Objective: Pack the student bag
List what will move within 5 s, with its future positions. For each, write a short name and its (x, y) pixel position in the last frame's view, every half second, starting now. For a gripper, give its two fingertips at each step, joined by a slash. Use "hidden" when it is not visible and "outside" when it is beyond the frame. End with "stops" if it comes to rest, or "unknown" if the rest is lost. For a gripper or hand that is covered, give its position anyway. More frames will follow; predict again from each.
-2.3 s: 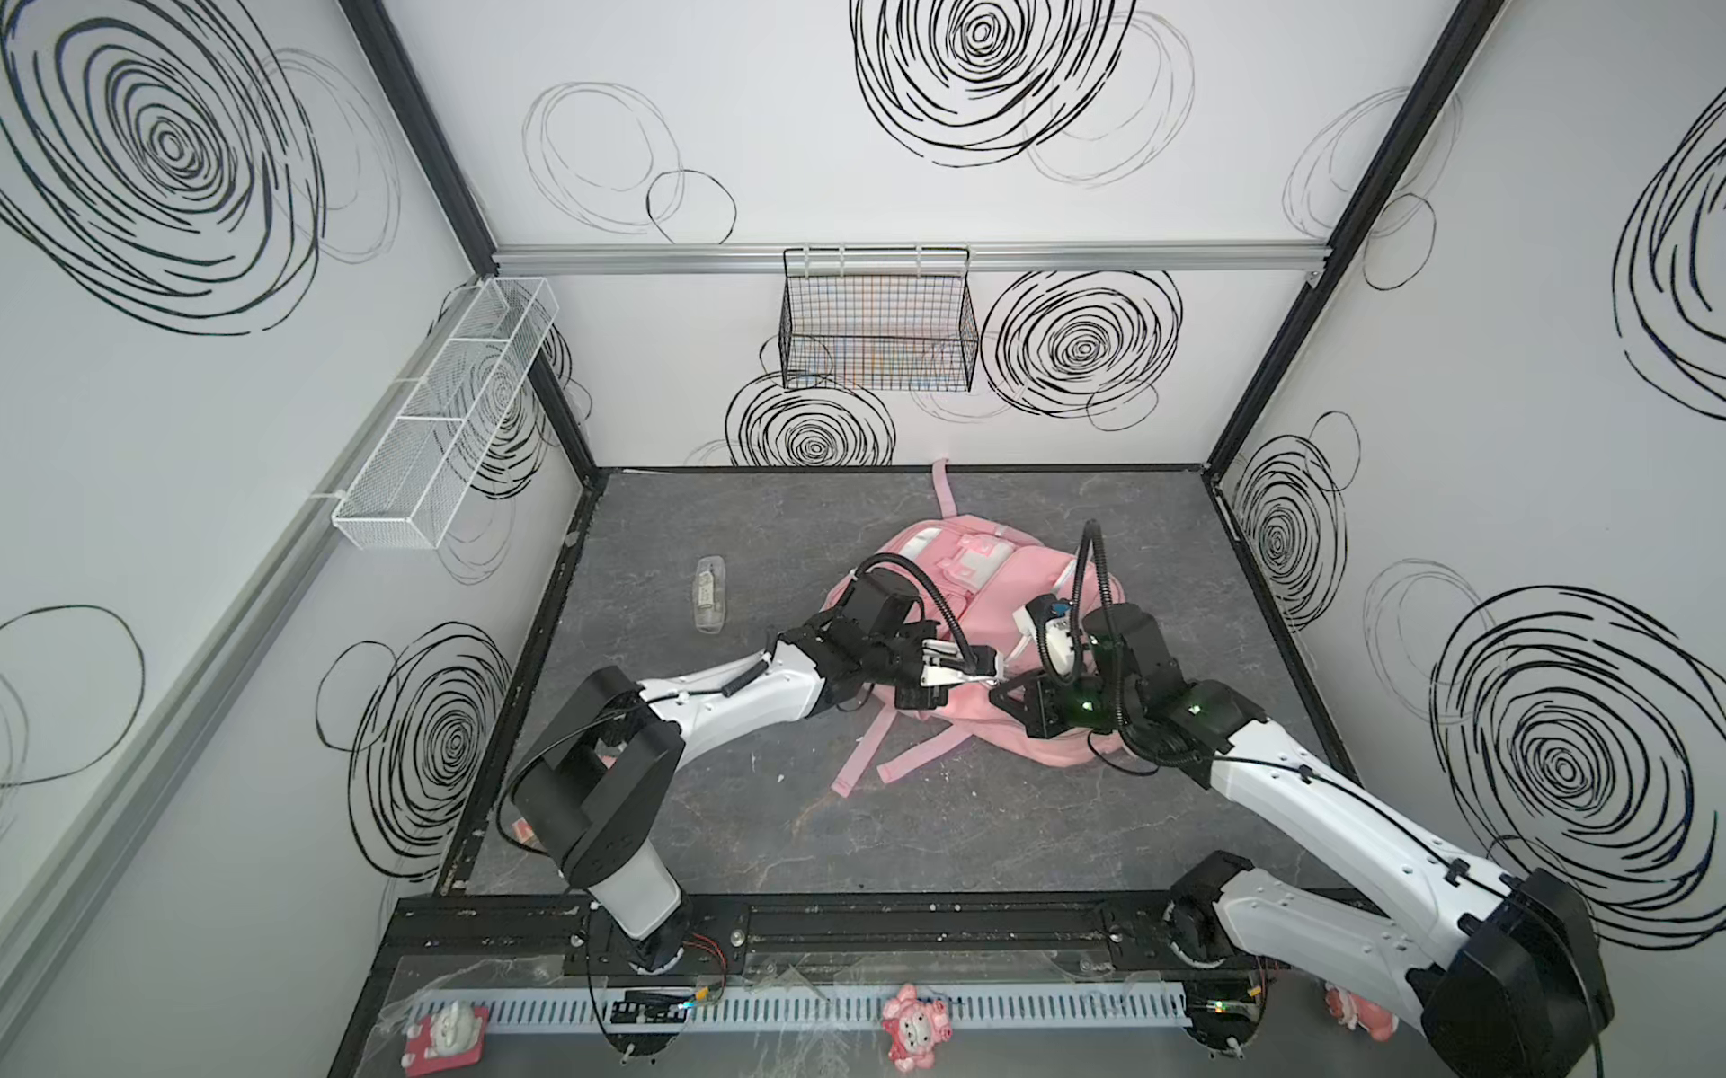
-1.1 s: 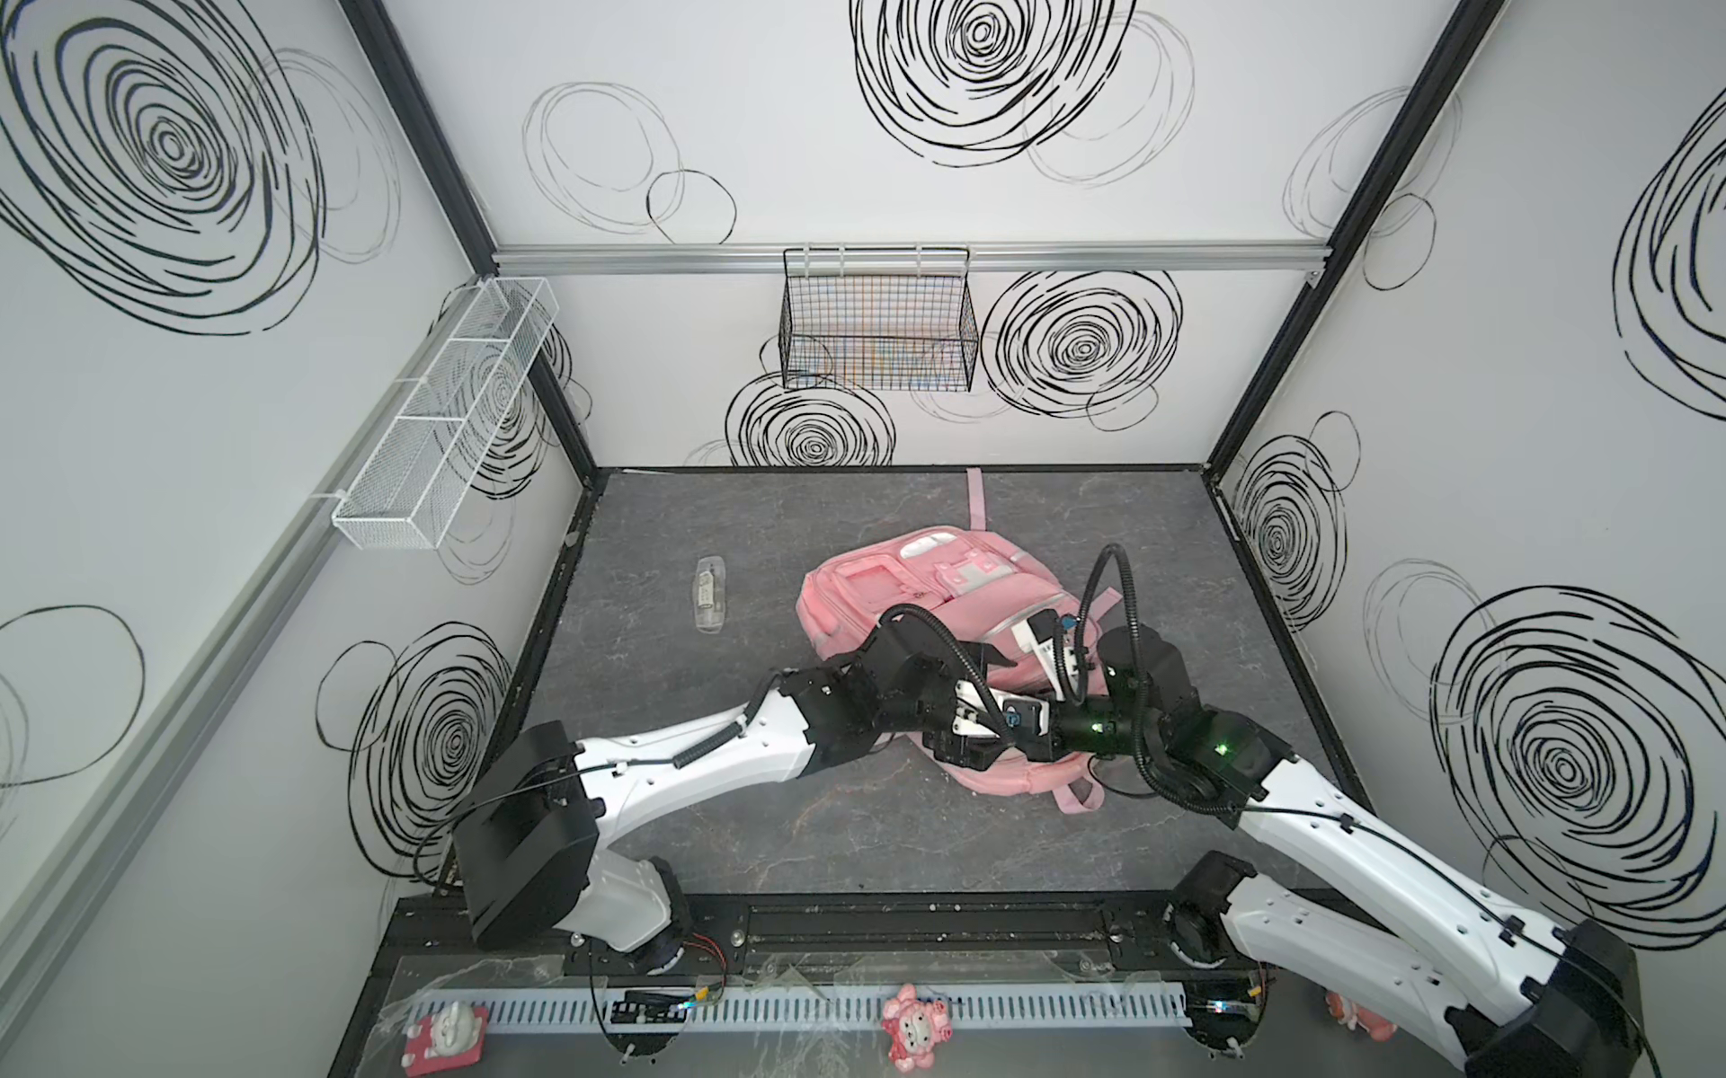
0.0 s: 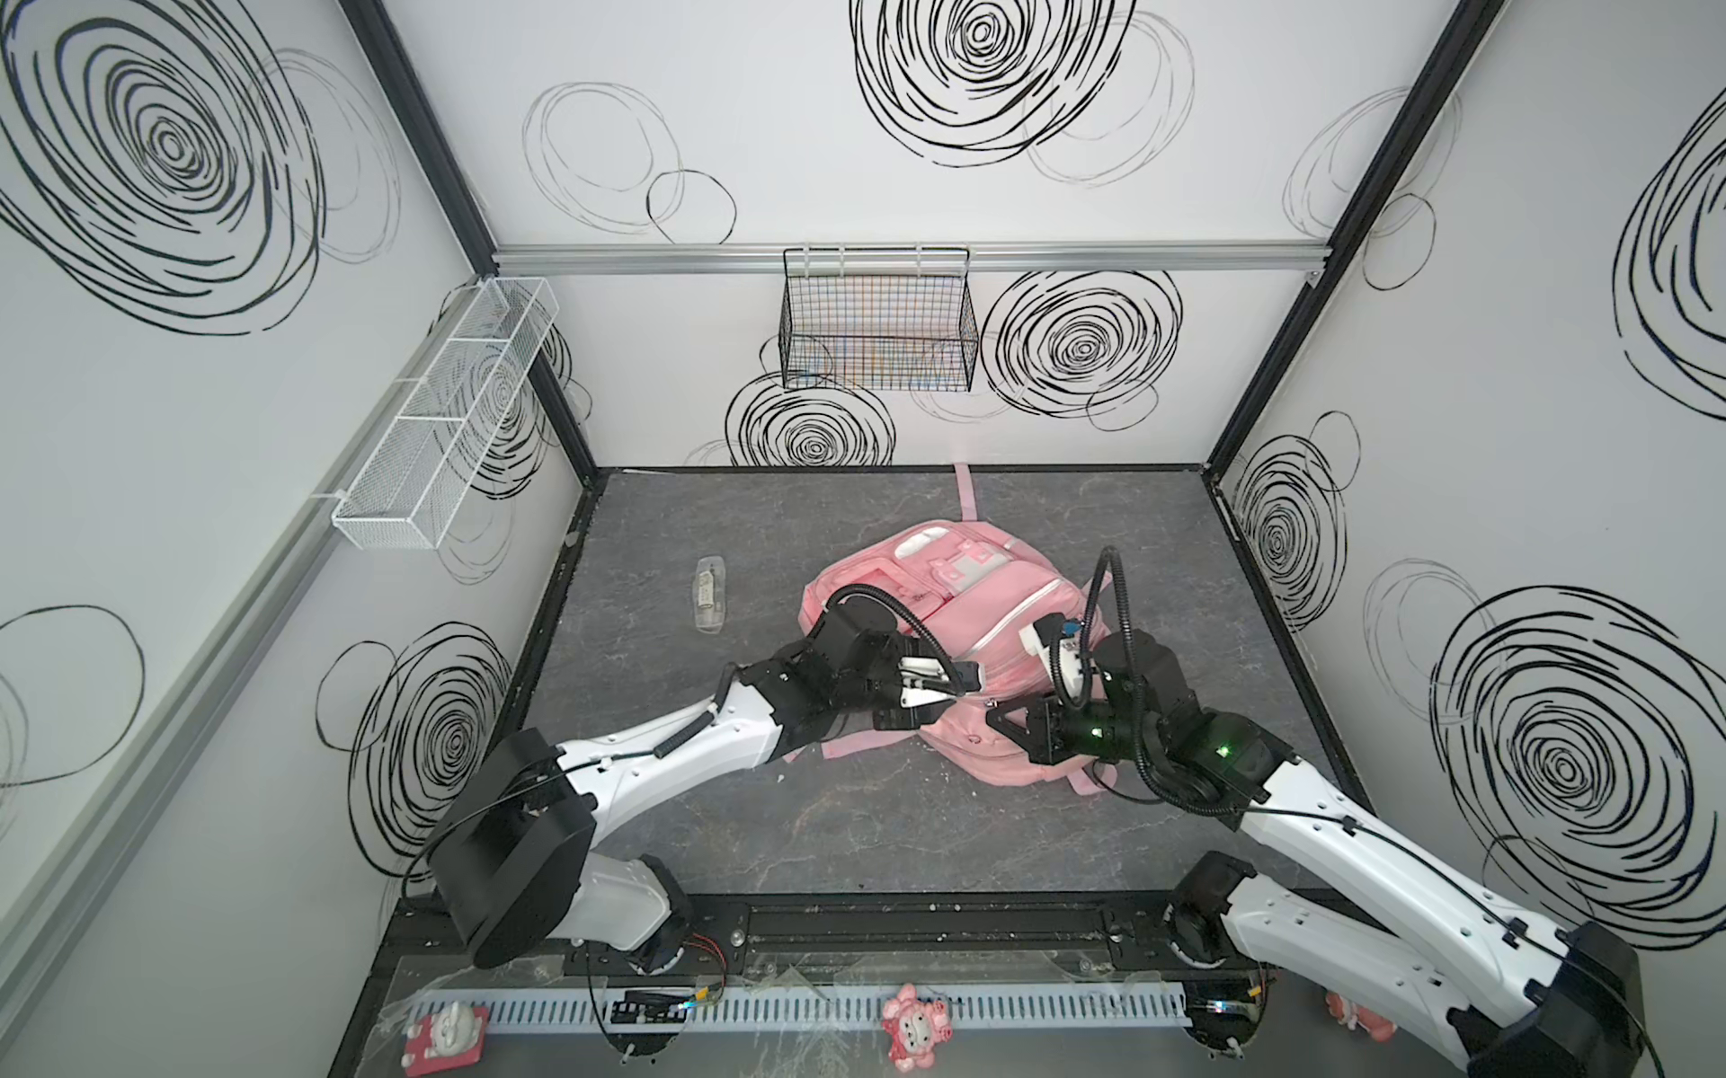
robot's left gripper: (949, 661)/(954, 700) (955, 674)/(956, 682) (937, 662)/(938, 670) (965, 662)/(972, 713) (970, 680)/(976, 706) (966, 670)/(967, 672) (940, 656)/(951, 691) (980, 673)/(989, 710) (993, 681)/(996, 692) (985, 680)/(985, 683) (969, 686)/(970, 688)
robot's right gripper: (986, 719)/(987, 719) (990, 708)/(991, 708) (1067, 658)/(1068, 658) (1021, 683)/(1022, 683) (1000, 694)/(1001, 694) (1055, 653)/(1055, 653) (1063, 660)/(1064, 660) (1039, 675)/(1040, 675) (1039, 676)/(1040, 676) (1044, 675)/(1045, 675) (1052, 668)/(1052, 669)

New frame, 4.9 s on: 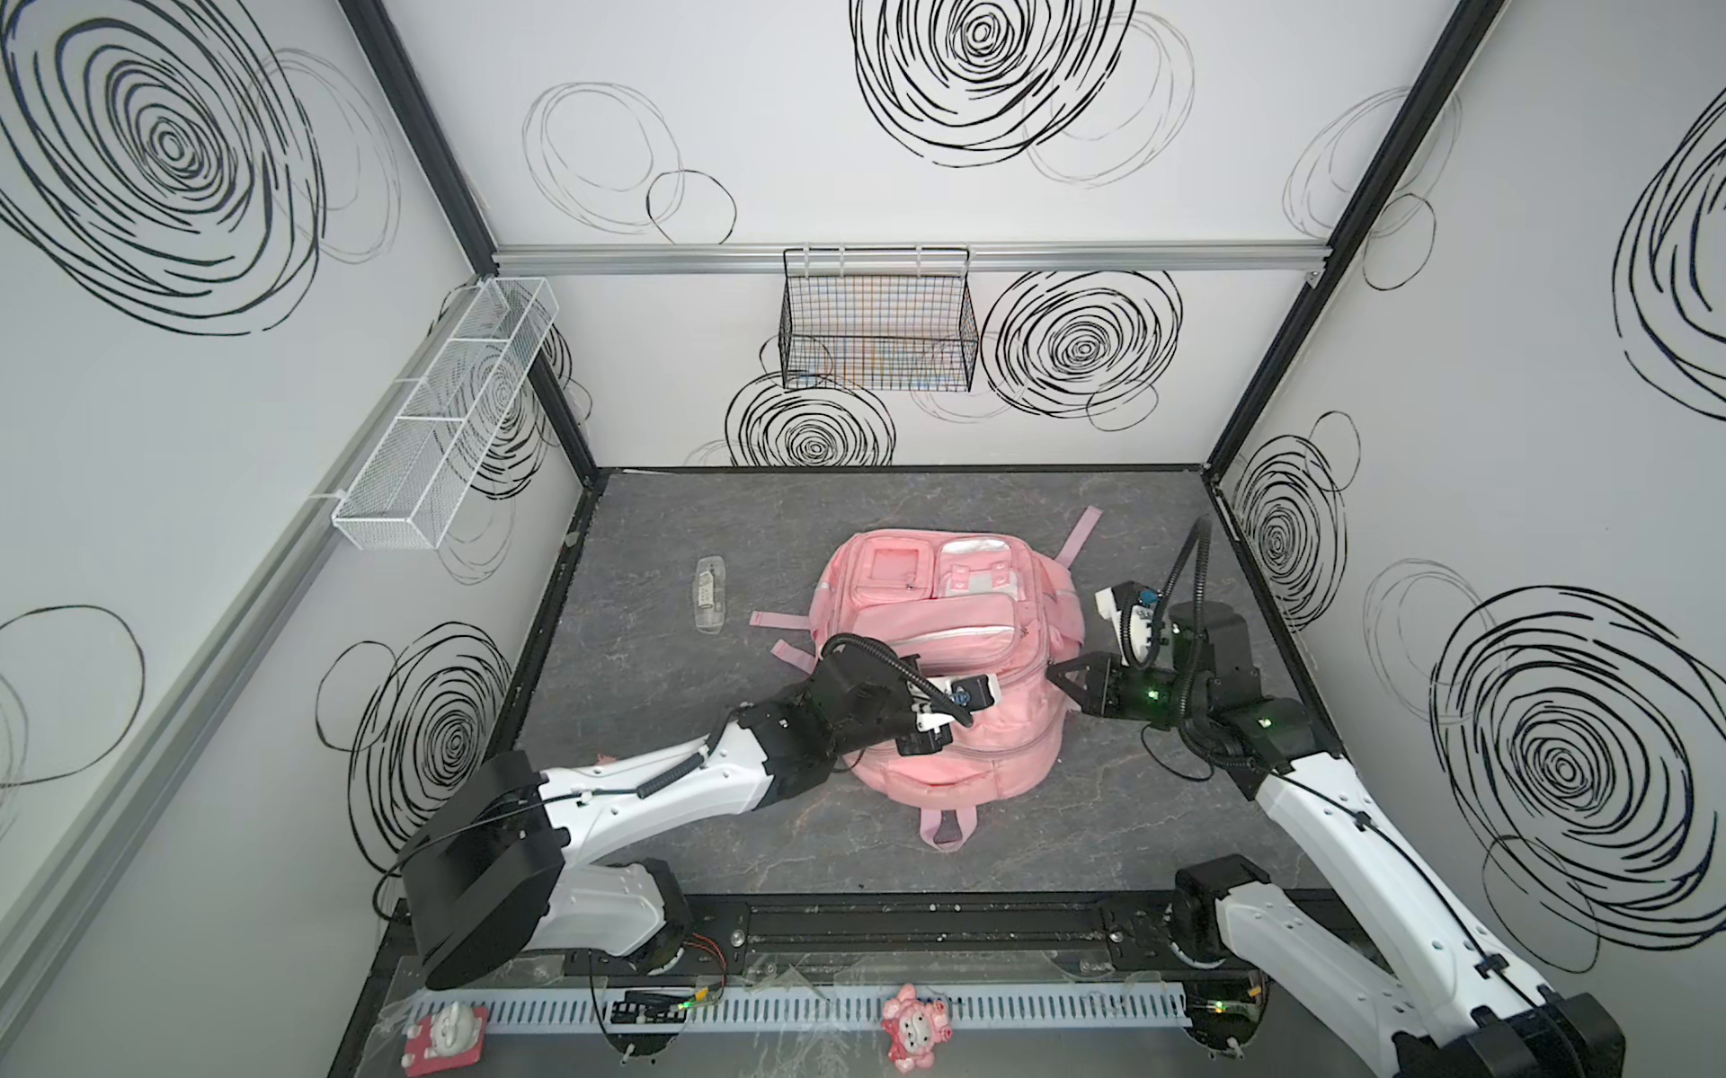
robot's left gripper: (971, 683)/(972, 686) (961, 695)/(962, 698) (960, 709)/(961, 711) (960, 711)/(961, 714) (962, 717)/(963, 719) (962, 709)/(971, 727) (963, 683)/(981, 716) (933, 637)/(963, 667) (901, 652)/(932, 671) (913, 647)/(944, 665) (910, 681)/(940, 697)
robot's right gripper: (1051, 670)/(1052, 670) (1051, 661)/(1051, 661) (1049, 661)/(1050, 661) (1054, 662)/(1055, 662) (1103, 629)/(1118, 636) (1105, 620)/(1123, 628) (1097, 614)/(1116, 622) (1042, 616)/(1062, 622) (991, 635)/(1010, 636) (1005, 623)/(1025, 610) (998, 687)/(1019, 665)

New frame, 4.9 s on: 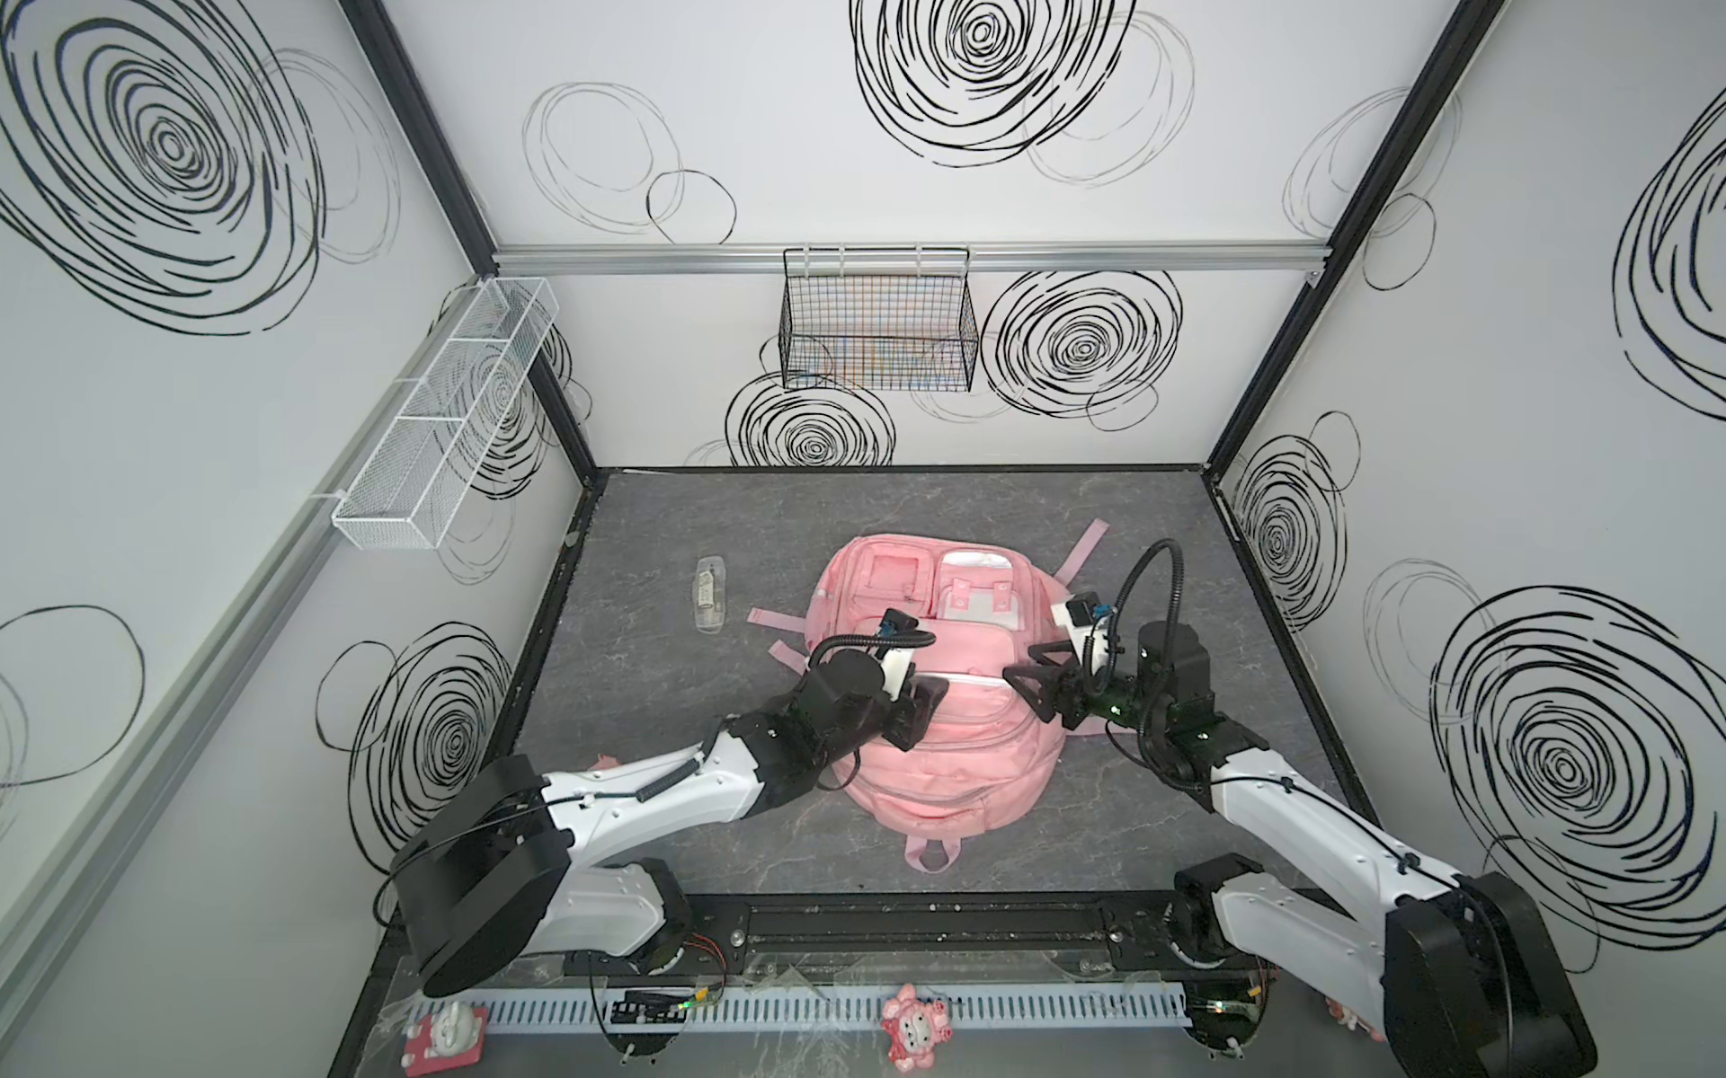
robot's left gripper: (915, 669)/(945, 686) (914, 680)/(944, 695) (913, 680)/(943, 693) (913, 681)/(943, 694) (912, 680)/(942, 692) (929, 662)/(959, 677) (1005, 635)/(1032, 657) (1013, 676)/(1026, 687) (1015, 680)/(1017, 682) (991, 678)/(993, 680) (1000, 686)/(1001, 689)
robot's right gripper: (1001, 677)/(1024, 655) (996, 694)/(1013, 673) (1000, 700)/(1011, 685) (1004, 708)/(1010, 700) (997, 701)/(1002, 694) (1007, 693)/(1009, 691) (996, 698)/(998, 695) (995, 699)/(997, 696) (998, 703)/(1006, 691) (1026, 658)/(1047, 656) (974, 658)/(989, 670)

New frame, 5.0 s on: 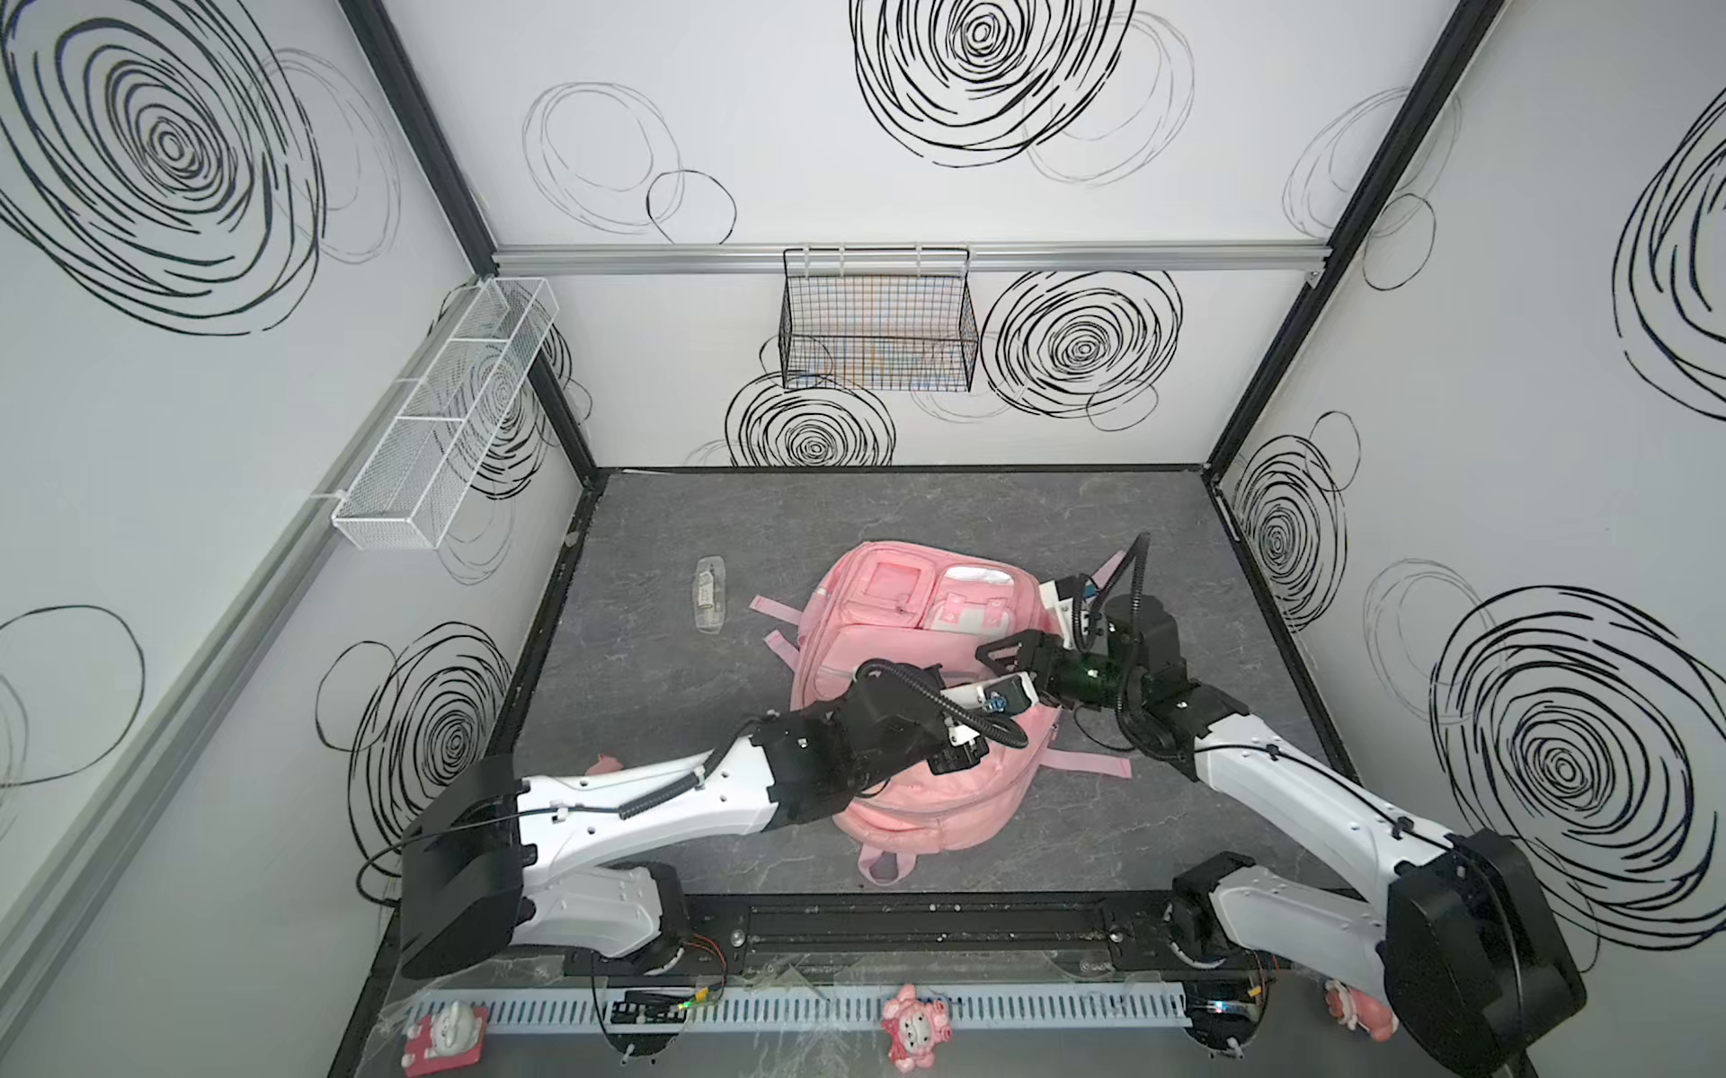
robot's left gripper: (998, 686)/(999, 689) (1016, 695)/(1017, 697) (1001, 686)/(1001, 687) (982, 685)/(985, 692) (969, 702)/(970, 704) (973, 698)/(976, 702) (1007, 738)/(1015, 751) (1022, 738)/(1034, 756) (1014, 721)/(1031, 743) stops
robot's right gripper: (974, 657)/(989, 668) (971, 665)/(978, 673) (1003, 654)/(1005, 656) (1020, 637)/(1031, 656) (1024, 679)/(1033, 693) (1020, 691)/(1027, 704) (1015, 704)/(1020, 717) stops

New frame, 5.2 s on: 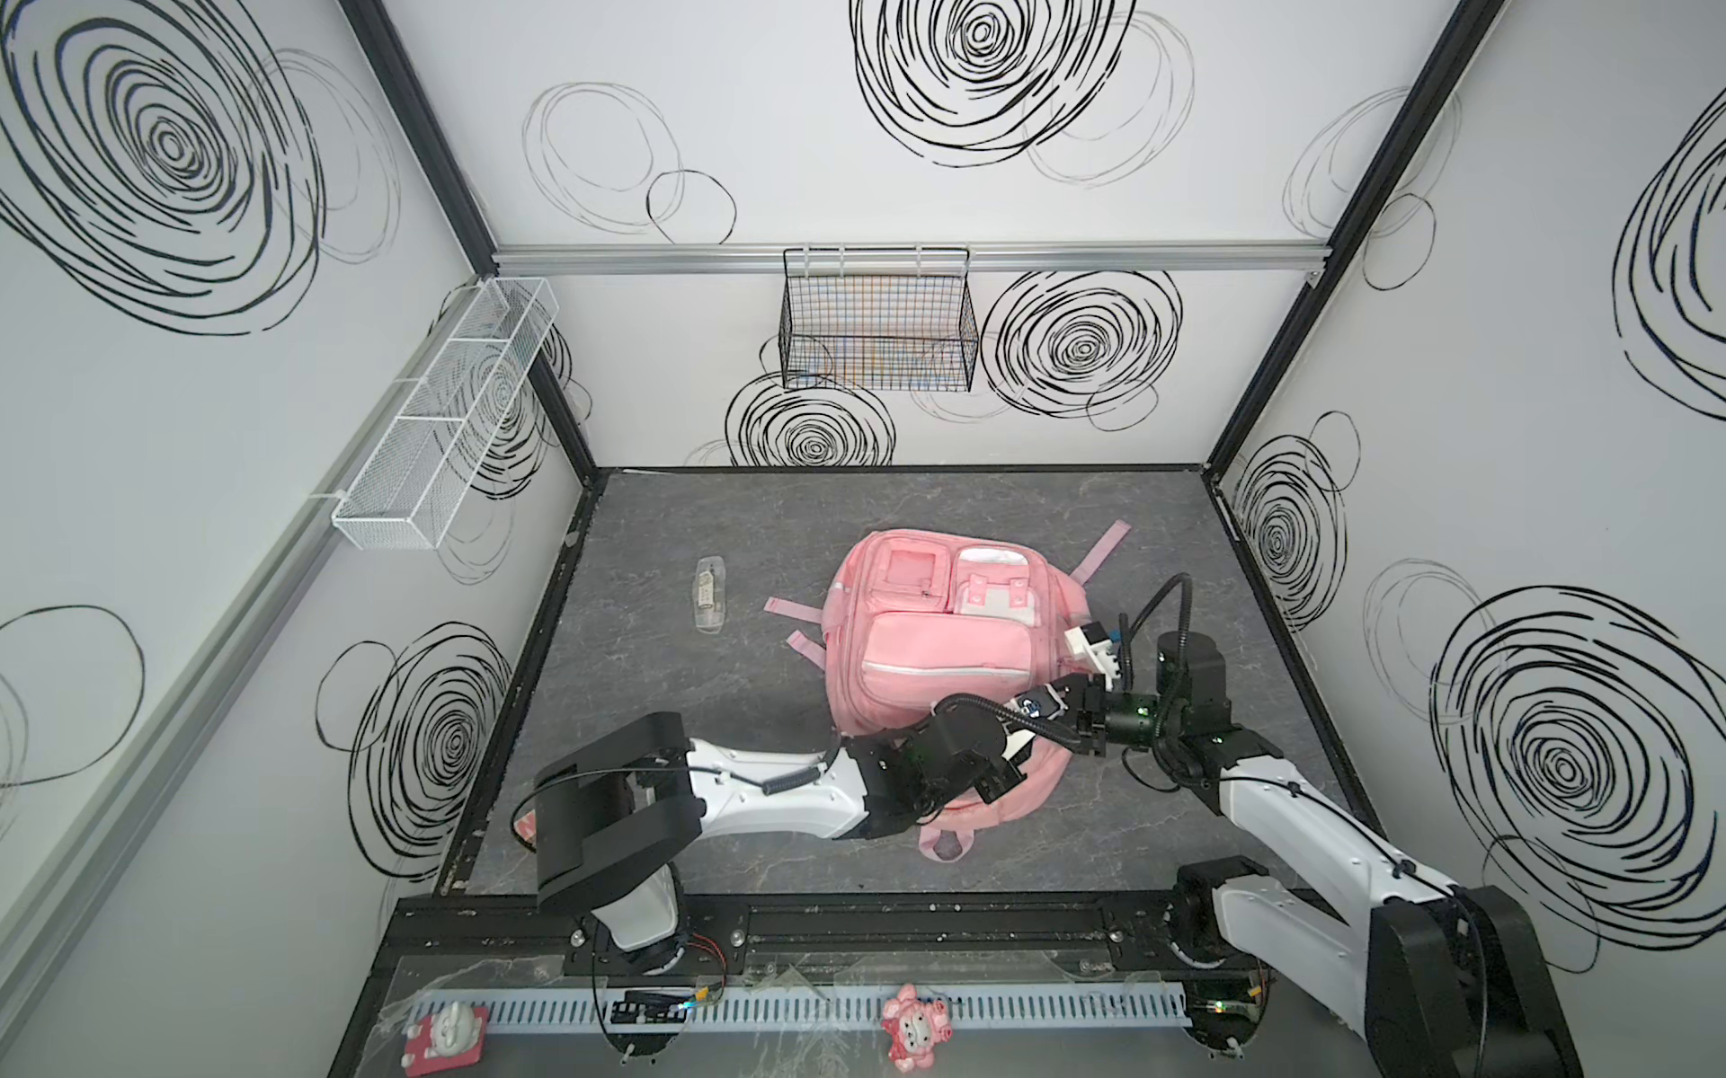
robot's left gripper: (1021, 712)/(1034, 729) (1024, 715)/(1028, 719) (1023, 714)/(1025, 716) (1014, 714)/(1015, 716) (998, 718)/(999, 720) (938, 708)/(940, 710) (923, 697)/(924, 698) (922, 690)/(924, 691) (916, 682)/(918, 684) (889, 671)/(890, 671) (821, 638)/(822, 639)
robot's right gripper: (1014, 706)/(1017, 718) (1014, 706)/(1017, 719) (1020, 691)/(1026, 706) (1003, 669)/(1012, 679) (1011, 672)/(1014, 675) (1022, 665)/(1024, 667) (1033, 623)/(1061, 627) (948, 727)/(972, 675) (943, 696)/(953, 676) (946, 689)/(947, 686) (957, 694)/(958, 692)

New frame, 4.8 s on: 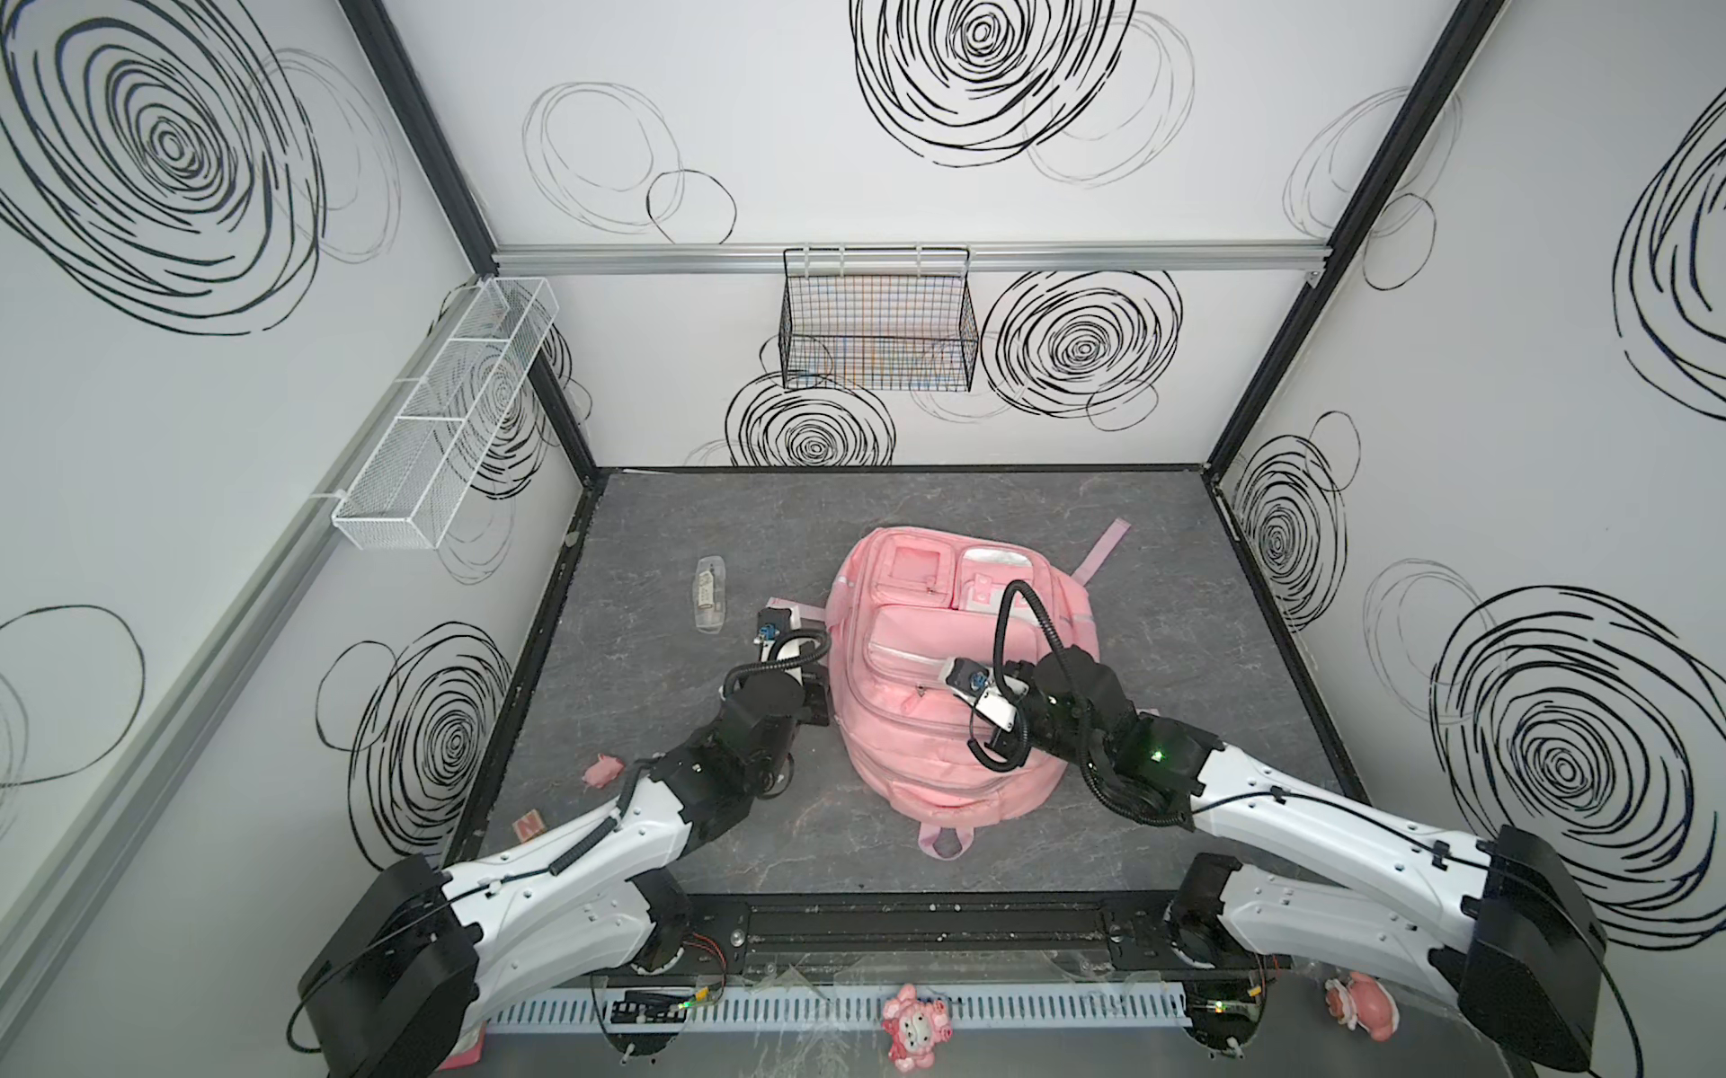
robot's left gripper: (811, 646)/(811, 646) (885, 681)/(909, 699) (906, 695)/(931, 718) (916, 699)/(918, 701) (869, 677)/(872, 678) (855, 658)/(857, 658) (868, 653)/(869, 654) (863, 653)/(866, 654) (788, 638)/(812, 637) (762, 632)/(790, 628) (725, 630)/(761, 620)

